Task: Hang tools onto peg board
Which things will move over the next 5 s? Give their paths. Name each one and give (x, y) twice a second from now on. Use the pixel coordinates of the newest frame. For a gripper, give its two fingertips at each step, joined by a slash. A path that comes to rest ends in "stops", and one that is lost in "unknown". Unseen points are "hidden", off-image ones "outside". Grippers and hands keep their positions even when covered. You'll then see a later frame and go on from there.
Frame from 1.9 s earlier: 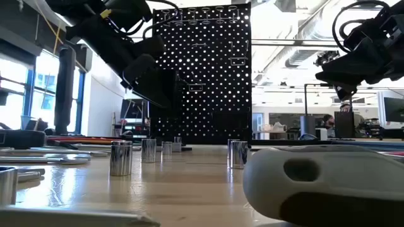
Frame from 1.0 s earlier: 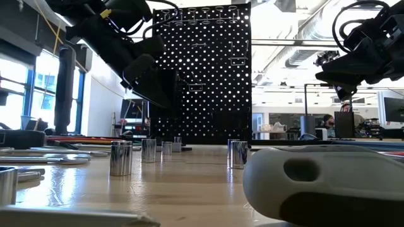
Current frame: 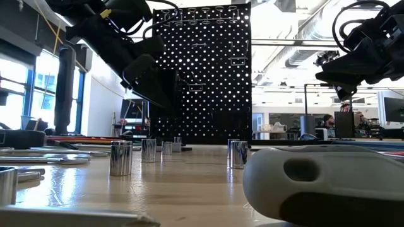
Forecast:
robot's left gripper: (165, 102)/(169, 103) (165, 102)/(169, 103) (165, 102)/(169, 103) (165, 102)/(169, 103) (169, 99)/(173, 99) (171, 96)/(176, 96) (171, 96)/(176, 96) (171, 96)/(176, 96) (172, 96)/(176, 95) (180, 86)/(186, 82) (183, 80)/(189, 79)

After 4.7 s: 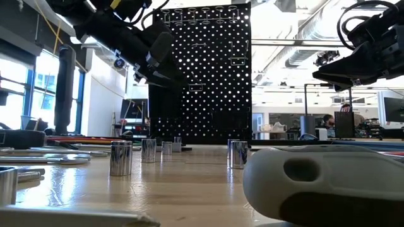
small chrome socket: (177, 142) (177, 142) (177, 142) (177, 142) (177, 142) (178, 141) (180, 131) (193, 101) (219, 76) (226, 104) (225, 112)
robot's left gripper: (180, 84)/(187, 80) (182, 83)/(184, 86) (177, 121)/(178, 128) (176, 134)/(180, 139) (177, 142)/(180, 145) (180, 142)/(182, 144) (182, 126)/(183, 127) (200, 94)/(201, 95) (226, 66)/(228, 69) (233, 87)/(234, 90) (232, 98)/(233, 103)

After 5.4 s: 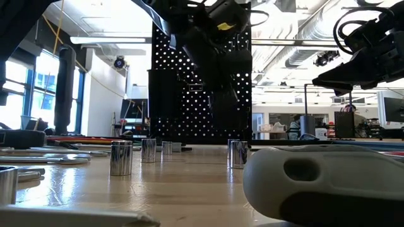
robot's left gripper: (231, 98)/(233, 106) (236, 89)/(239, 98) (234, 66)/(235, 76) (209, 46)/(212, 53) (168, 55)/(170, 62) (137, 85)/(139, 91) (126, 99)/(126, 105) (129, 97)/(129, 103) (132, 95)/(133, 100) stops
robot's right gripper: (318, 79)/(313, 83) (318, 79)/(313, 83) (323, 89)/(317, 94) (307, 70)/(300, 76) (275, 79)/(270, 83) (239, 129)/(237, 129) (230, 149)/(229, 148) (219, 138)/(220, 137) (217, 145)/(217, 145) stops

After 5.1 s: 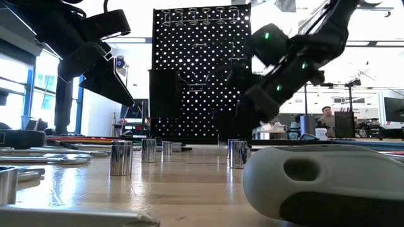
small chrome socket: (222, 140) (230, 113) (235, 96) hidden hidden hidden hidden hidden hidden hidden hidden
small chrome socket: (167, 148) (167, 148) (167, 148) (167, 148) (167, 148) (171, 145) (202, 108) hidden hidden hidden hidden
robot's left gripper: (132, 95)/(133, 100) (133, 95)/(133, 100) (137, 92)/(139, 96) (152, 106)/(154, 111) (169, 137)/(171, 143) (174, 145)/(174, 147) (209, 105)/(210, 106) (227, 68)/(229, 70) (237, 93)/(240, 96) (235, 101)/(238, 105) (235, 97)/(242, 104)
robot's right gripper: (220, 137)/(220, 137) (229, 81)/(230, 80) (231, 102)/(233, 101) (228, 100)/(231, 98) (232, 99)/(234, 96) (241, 103)/(242, 99) (283, 126)/(280, 120) (307, 121)/(305, 115) (312, 116)/(311, 110) (317, 114)/(316, 107) (307, 103)/(303, 97)

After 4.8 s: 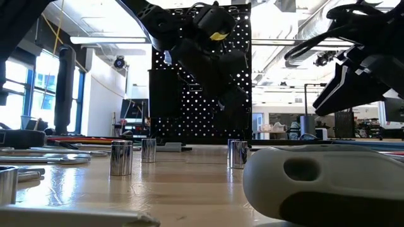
large chrome socket: (234, 149) (234, 149) (234, 149) (232, 149) (231, 149) (230, 142) (230, 130) (231, 97) (232, 95) (234, 98) hidden
robot's left gripper: (234, 100)/(240, 106) (229, 86)/(235, 93) (202, 74)/(205, 81) (179, 84)/(180, 93) (171, 85)/(171, 95) (162, 87)/(162, 96) (141, 89)/(140, 100) (124, 112)/(124, 124) (127, 116)/(127, 127) (144, 123)/(141, 133) (144, 134)/(138, 143)
robot's right gripper: (316, 112)/(314, 106) (292, 95)/(285, 92) (256, 130)/(251, 125) (235, 143)/(233, 139) (230, 141)/(228, 139) (225, 152)/(224, 151) (228, 138)/(227, 136) (230, 97)/(230, 96) (231, 96)/(232, 95) (232, 99)/(233, 99) (232, 101)/(234, 100)

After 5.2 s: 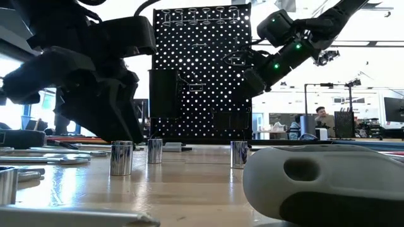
large chrome socket: (155, 151) (155, 151) (155, 151) (156, 151) (192, 103) (225, 36) (232, 13) (232, 13) (233, 13) (233, 14) (234, 22)
robot's left gripper: (143, 136)/(135, 145) (161, 134)/(154, 140) (165, 137)/(161, 139) (162, 139)/(160, 140) (194, 107)/(193, 108) (231, 1)/outside (232, 1)/outside outside (232, 2)/outside (233, 4)/(234, 3) (228, 14)/(230, 11)
robot's right gripper: (231, 101)/(234, 100) (228, 98)/(230, 98) (235, 105)/(236, 103) (240, 109)/(241, 107) (253, 73)/(251, 76) (241, 43)/(238, 49) (232, 22)/(229, 29) (233, 19)/(231, 24) (234, 19)/(230, 29) (232, 18)/(230, 23) (232, 26)/(231, 29)

